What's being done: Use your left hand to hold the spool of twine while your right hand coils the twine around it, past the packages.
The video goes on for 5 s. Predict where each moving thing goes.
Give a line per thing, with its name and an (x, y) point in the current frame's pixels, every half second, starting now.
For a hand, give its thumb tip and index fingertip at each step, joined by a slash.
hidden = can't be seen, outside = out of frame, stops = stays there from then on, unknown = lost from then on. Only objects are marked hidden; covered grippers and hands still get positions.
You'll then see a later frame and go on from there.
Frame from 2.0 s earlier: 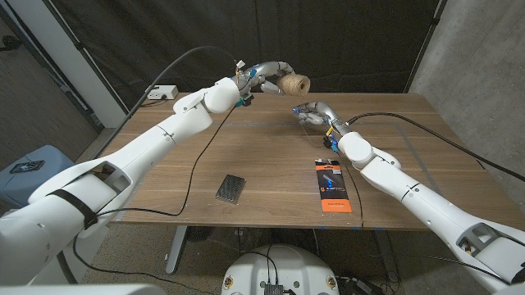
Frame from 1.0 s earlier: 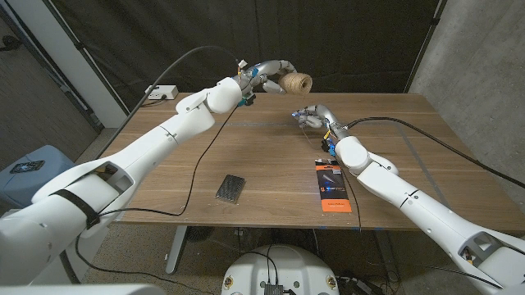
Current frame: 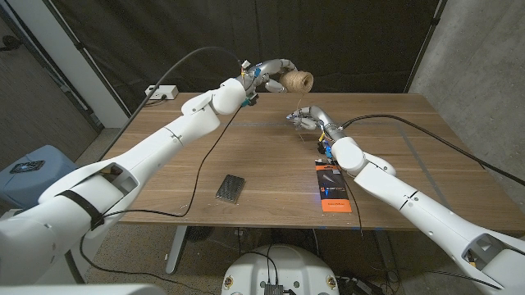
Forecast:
spool of brown twine: (297, 82) (296, 82) (296, 82) (294, 83) (294, 84) (294, 85) (294, 86) (295, 87) (296, 89) (297, 92) (297, 95)
left robot hand: (286, 90)/(298, 74) (286, 90)/(297, 74) (285, 91)/(295, 75) (284, 91)/(294, 77) (284, 91)/(293, 77) (284, 92)/(293, 78) (284, 93)/(294, 79) (285, 94)/(294, 80) (286, 96)/(294, 83) (287, 98)/(295, 85) (288, 101)/(297, 87)
right robot hand: (291, 120)/(287, 117) (290, 121)/(285, 119) (289, 122)/(285, 120) (288, 122)/(284, 120) (286, 121)/(282, 120) (284, 121)/(280, 120) (284, 120)/(279, 119) (284, 118)/(280, 117) (284, 115)/(280, 113) (284, 110)/(280, 108) (284, 105)/(280, 103)

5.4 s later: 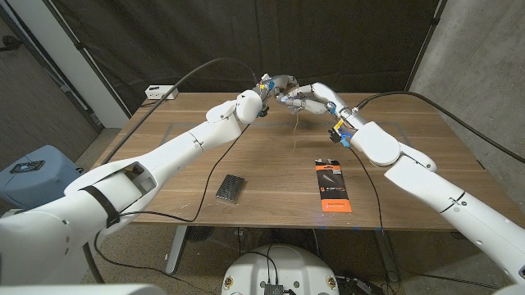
spool of brown twine: (298, 97) (299, 99) (301, 101) (303, 103) (307, 108) (310, 112) (314, 116) stops
left robot hand: (289, 102)/(298, 88) (290, 105)/(299, 90) (291, 107)/(300, 92) (293, 109)/(302, 95) (296, 114)/(306, 98) (299, 118)/(310, 102) (301, 121)/(314, 106) stops
right robot hand: (285, 102)/(280, 99) (285, 96)/(280, 93) (285, 90)/(281, 87) (285, 84)/(281, 81) (287, 77)/(282, 74) (290, 71)/(285, 68) (294, 66)/(290, 63) (299, 62)/(295, 58) (305, 58)/(301, 55) (310, 56)/(306, 53) (317, 54)/(314, 51)

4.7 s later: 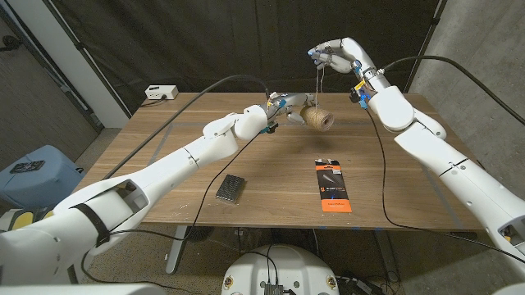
spool of brown twine: (317, 118) (316, 116) (314, 114) (315, 112) (313, 110) (312, 109) (312, 106) (312, 102) (312, 98) (312, 94) (312, 90)
left robot hand: (304, 122)/(317, 106) (302, 121)/(317, 104) (301, 119)/(317, 101) (300, 118)/(317, 100) (300, 117)/(315, 98) (299, 116)/(314, 96) (299, 114)/(314, 93) (299, 111)/(314, 90) (300, 107)/(314, 87) (300, 104)/(315, 83) (300, 100)/(315, 79)
right robot hand: (312, 56)/(308, 52) (321, 54)/(318, 50) (330, 52)/(327, 48) (335, 52)/(331, 49) (338, 54)/(335, 51) (347, 56)/(343, 52) (352, 59)/(349, 56) (356, 64)/(352, 61) (354, 69)/(351, 66) (352, 74)/(349, 71) (350, 79)/(347, 75)

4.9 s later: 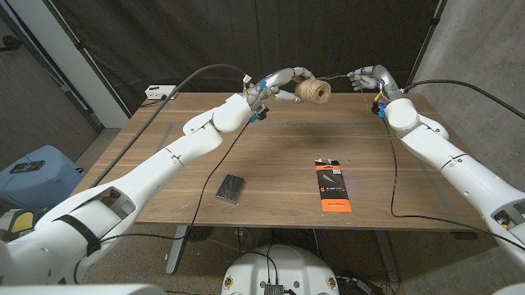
spool of brown twine: (313, 91) (312, 86) (311, 82) (309, 79) (308, 75) (308, 74) (307, 73) (307, 71) (308, 68) stops
left robot hand: (300, 101)/(315, 80) (299, 96)/(314, 75) (299, 91)/(314, 71) (298, 89)/(311, 67) (298, 86)/(311, 64) (299, 85)/(310, 63) (298, 85)/(308, 63) (298, 84)/(308, 62) (300, 81)/(308, 59) stops
right robot hand: (351, 78)/(348, 75) (348, 82)/(345, 79) (345, 87)/(342, 84) (341, 90)/(338, 86) (338, 91)/(335, 88) (335, 92)/(332, 88) (332, 93)/(329, 89) (329, 94)/(326, 90) (323, 96)/(320, 92) (316, 98)/(313, 96) (312, 102)/(308, 99)

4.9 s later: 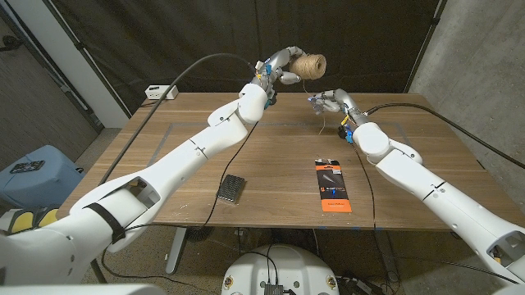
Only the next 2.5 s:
right robot hand: (313, 102)/(308, 99) (309, 103)/(306, 101) (308, 105)/(303, 102) (304, 110)/(299, 108) (301, 116)/(294, 114) (301, 118)/(295, 116)

